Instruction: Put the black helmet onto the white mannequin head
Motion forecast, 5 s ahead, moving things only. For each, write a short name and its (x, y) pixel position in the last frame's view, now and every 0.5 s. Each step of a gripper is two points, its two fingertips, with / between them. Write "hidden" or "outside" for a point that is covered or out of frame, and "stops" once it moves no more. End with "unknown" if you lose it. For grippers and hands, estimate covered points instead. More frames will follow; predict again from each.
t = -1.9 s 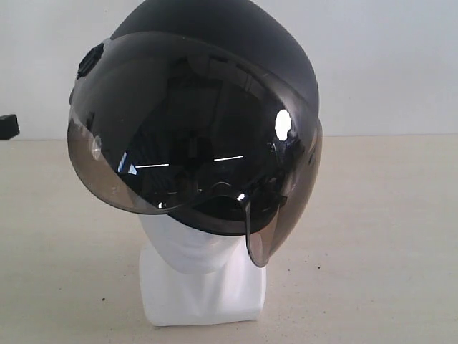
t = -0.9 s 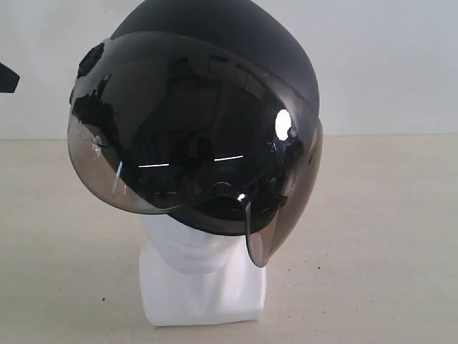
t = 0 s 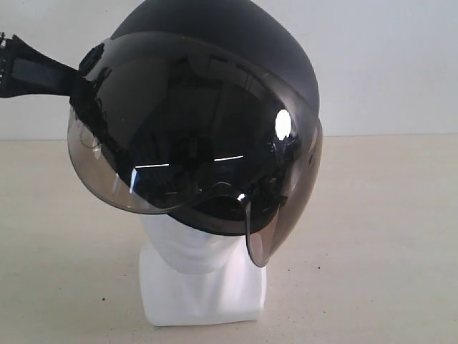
black helmet with tinted visor: (197, 120) (197, 120) (197, 120) (197, 120) (199, 119) (201, 117) (202, 113) (204, 110) (205, 108) (205, 108) (201, 110)
left gripper: (87, 93)/(89, 81) (102, 120)/(102, 104) (110, 138)/(110, 123) (117, 157)/(117, 144) (120, 185)/(120, 175) (123, 209)/(123, 201) (121, 218)/(121, 210) (119, 226)/(119, 219) (118, 230)/(118, 223) (118, 227)/(118, 220) (117, 221)/(117, 214)

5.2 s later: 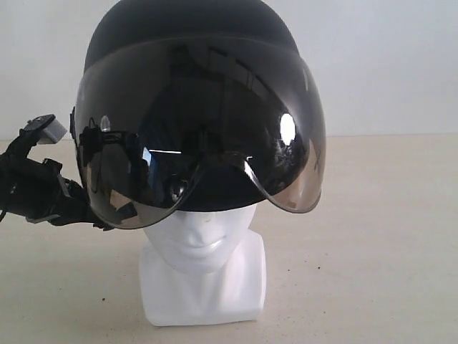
left gripper: (116, 217)/(116, 211) (116, 206)/(116, 200) (117, 195)/(117, 188) (113, 194)/(113, 184) (107, 191)/(107, 176) (50, 137)/(51, 123) (2, 63)/(5, 47) outside outside outside outside

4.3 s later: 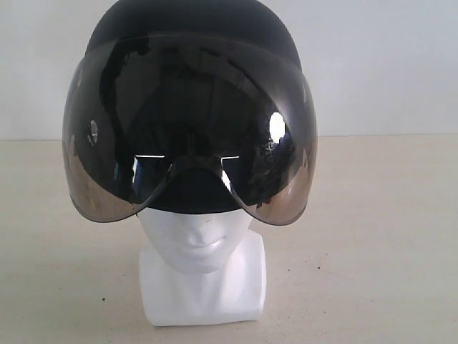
right gripper: outside outside outside outside outside (201, 17)/(192, 11) (200, 30)/(186, 23) (196, 32)/(182, 25) (198, 34)/(185, 27) (185, 44)/(170, 37) (169, 56)/(153, 49)

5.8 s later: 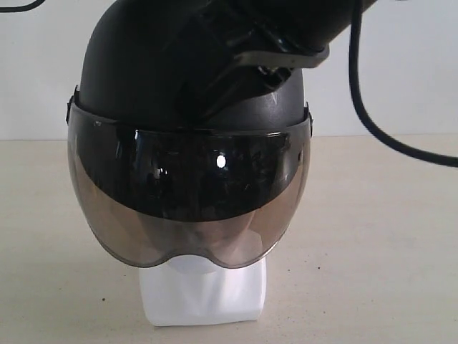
right gripper: (195, 124)/(180, 111) (211, 182)/(189, 169) outside outside outside outside outside outside outside outside outside

